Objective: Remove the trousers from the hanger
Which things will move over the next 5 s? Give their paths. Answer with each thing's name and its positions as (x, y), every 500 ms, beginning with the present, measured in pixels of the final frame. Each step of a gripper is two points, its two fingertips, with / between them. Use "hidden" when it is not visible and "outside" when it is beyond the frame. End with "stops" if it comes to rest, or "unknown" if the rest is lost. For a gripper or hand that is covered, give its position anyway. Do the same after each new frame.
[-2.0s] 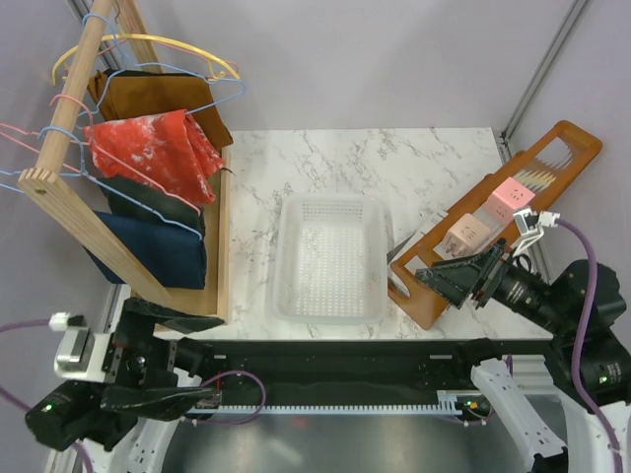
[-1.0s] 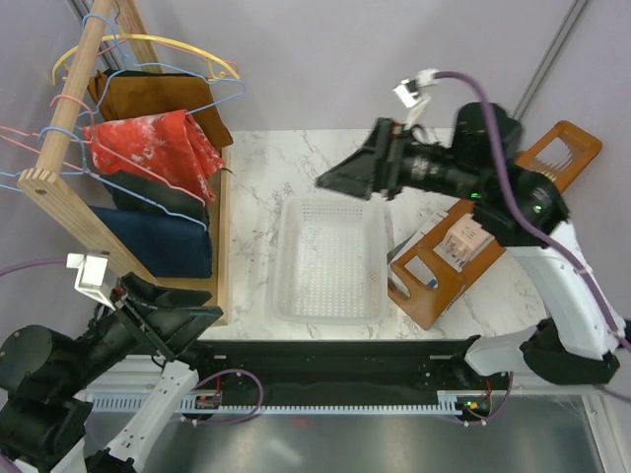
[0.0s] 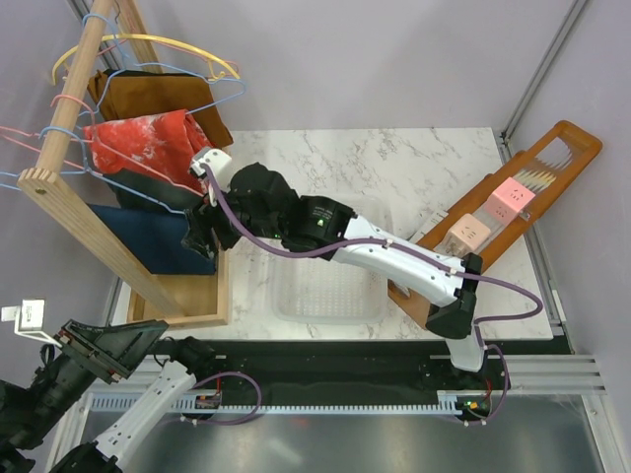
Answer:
folded blue jeans: (156, 241) (143, 254) (154, 249) (142, 247) (151, 251) (159, 242) (178, 258) (202, 263) (217, 280) (223, 293) (227, 307)
light blue wire hanger: (92, 185) (86, 191) (89, 188) (86, 186) (84, 181) (94, 157) (111, 178) (140, 185) (156, 202) (166, 215) (177, 230)
folded black jeans: (155, 208) (151, 217) (153, 215) (152, 213) (153, 215) (154, 214) (156, 222) stops
robot's left gripper: (157, 317)/(167, 318) (171, 314)/(184, 313) (173, 314)/(186, 312) (173, 314)/(186, 312) (180, 311)/(195, 308) (184, 306)/(198, 303) (193, 289)/(204, 289) (208, 255)/(216, 251) (207, 218)/(218, 206) (211, 199)/(219, 190) (218, 213)/(218, 213)
robot's right gripper: (183, 241)/(204, 220) (188, 246)/(206, 223) (179, 257)/(191, 241) (174, 248)/(177, 244) (176, 249)/(179, 244) (174, 235)/(178, 229) (201, 251)/(204, 245) (228, 254)/(231, 249) (247, 274)/(250, 268) (249, 298)/(251, 291) (256, 322)/(258, 314)

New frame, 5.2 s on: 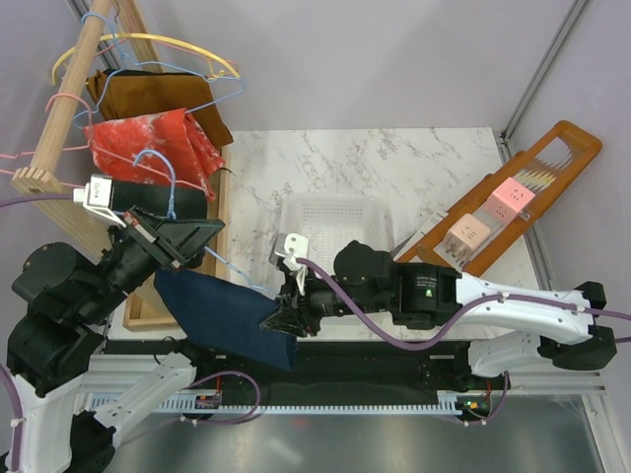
folded blue jeans: (229, 313) (234, 320) (235, 327) (233, 331) (231, 334) (234, 332) (244, 330) (251, 329) (251, 314) (263, 256) (297, 217)
light blue wire hanger: (181, 236) (194, 256) (190, 255) (188, 256) (187, 259) (187, 264) (187, 266) (187, 269) (187, 277) (185, 286) (183, 291)
robot's left gripper: (225, 219)/(225, 219) (231, 232)/(231, 232) (226, 229)/(226, 229) (224, 230)/(224, 230) (224, 231)/(224, 231) (221, 238)/(221, 238) (216, 240)/(216, 240) (218, 242)/(218, 242) (218, 251)/(218, 251) (212, 258)/(212, 258) (213, 261)/(213, 261)
robot's right gripper: (260, 325)/(263, 316) (295, 354)/(303, 318) (303, 364)/(310, 330) (290, 351)/(297, 321) (274, 365)/(280, 330) (274, 329)/(277, 322) (287, 315)/(288, 313) (284, 298)/(285, 296) (283, 259)/(284, 258) (301, 204)/(302, 203) (364, 131)/(366, 130)

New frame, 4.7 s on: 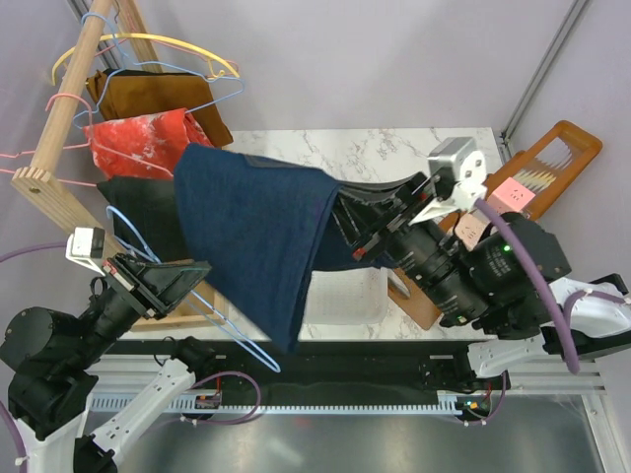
folded blue jeans: (269, 232) (311, 210) (315, 199) (315, 215) (306, 249) (301, 265) stops
light blue wire hanger: (183, 290) (183, 291) (182, 296) (181, 297) (182, 297) (181, 298) (181, 297) (187, 285) (186, 277) (181, 271) (180, 265)
robot's left gripper: (212, 260)/(212, 260) (213, 261)/(213, 261) (209, 266)/(209, 266) (208, 266)/(208, 266) (209, 265)/(209, 265) (204, 269)/(204, 269) (206, 267)/(206, 267) (214, 256)/(214, 256) (214, 252)/(214, 252) (215, 247)/(215, 247) (206, 255)/(204, 251)
robot's right gripper: (322, 180)/(324, 179) (359, 132)/(361, 131) (335, 152)/(337, 151) (333, 171)/(334, 170) (284, 250)/(285, 249) (287, 287)/(303, 273) (301, 293)/(324, 266) (292, 333)/(295, 289) (252, 359)/(259, 328) (248, 328)/(249, 326) (255, 315)/(255, 315)

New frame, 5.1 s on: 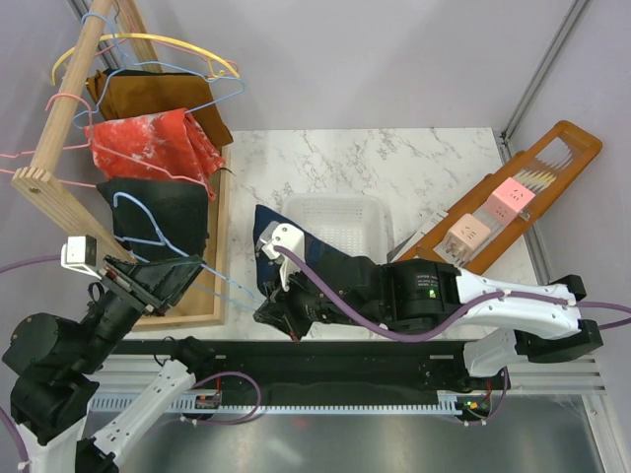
light blue wire hanger: (180, 264) (165, 215) (125, 204) (102, 208) (94, 213) (94, 216) (92, 209) (91, 219) (93, 218) (104, 216) (99, 221)
robot's left gripper: (204, 257)/(201, 253) (189, 275)/(183, 275) (182, 282)/(175, 283) (174, 286)/(165, 288) (163, 288)/(153, 290) (160, 290)/(149, 292) (162, 289)/(152, 291) (179, 287)/(171, 286) (167, 297)/(156, 295) stops
robot's right gripper: (256, 313)/(256, 313) (251, 274)/(251, 274) (215, 254)/(215, 254) (197, 254)/(197, 254) (186, 256)/(186, 256) (187, 264)/(187, 264) (187, 267)/(207, 234) (201, 176)/(231, 144) (199, 192)/(221, 164) (183, 213)/(197, 187) (176, 210)/(180, 203)

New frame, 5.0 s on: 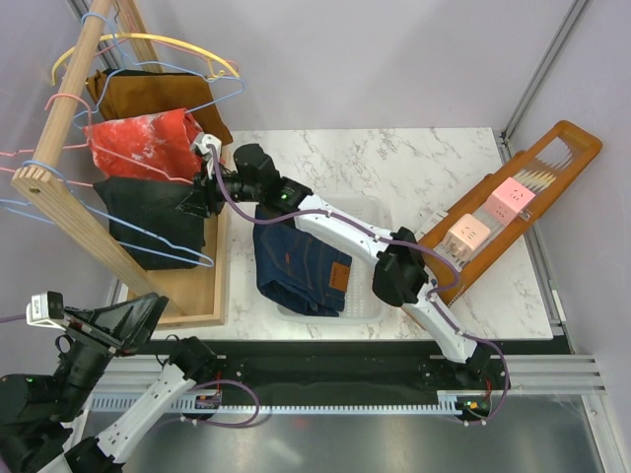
folded blue jeans: (300, 265) (300, 265) (300, 265) (300, 265) (302, 266) (313, 275) stops
light blue wire hanger: (99, 221) (103, 225) (99, 225) (104, 224) (103, 223) (101, 222) (102, 222) (104, 223) (104, 225) (110, 228) (110, 230)
folded black jeans: (153, 221) (150, 219) (156, 201) (184, 190) (212, 209) (251, 217) (266, 220) (267, 222) (257, 229) (255, 231) (264, 236)
pink wire hanger: (90, 159) (88, 154) (92, 129) (119, 103) (146, 122) (186, 130) (199, 132) (193, 135) (178, 140) (196, 142) (213, 153)
robot's left gripper: (166, 294)/(156, 290) (166, 294)/(157, 291) (163, 296)/(152, 293) (182, 284)/(173, 283) (195, 279)/(189, 284) (208, 234)/(206, 239) (193, 174)/(195, 176) (198, 134)/(207, 128) (214, 125)/(226, 112) (242, 113)/(243, 113) (253, 126)/(253, 125)
robot's right gripper: (176, 210)/(180, 203) (173, 209)/(177, 204) (173, 191)/(178, 186) (191, 172)/(195, 168) (228, 197)/(232, 192) (272, 205)/(276, 199) (289, 211)/(293, 205) (282, 203)/(286, 196) (274, 213)/(278, 205) (276, 229)/(285, 210) (326, 255)/(336, 226)

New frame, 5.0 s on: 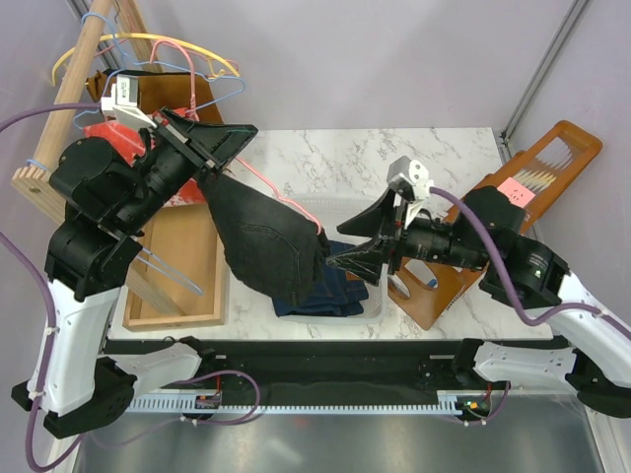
folded black jeans: (265, 236) (273, 250) (271, 255) (279, 244) (290, 229) (288, 252) (294, 250) (291, 255) stops
pink wire hanger: (214, 154) (219, 161) (221, 164) (224, 167) (210, 168) (215, 168) (231, 164) stops
robot's left gripper: (255, 127)/(255, 127) (260, 136)/(260, 135) (263, 139)/(263, 139) (260, 149)/(260, 148) (248, 145)/(248, 145) (253, 143)/(253, 143) (270, 137)/(270, 136) stops
robot's right gripper: (326, 256)/(336, 226) (317, 256)/(327, 229) (303, 252)/(312, 229) (310, 210)/(310, 210) (324, 141)/(324, 141) (332, 196)/(332, 196) (339, 251)/(351, 219) (324, 262)/(337, 229) (334, 255)/(347, 218) (325, 252)/(338, 216) (321, 258)/(331, 224)

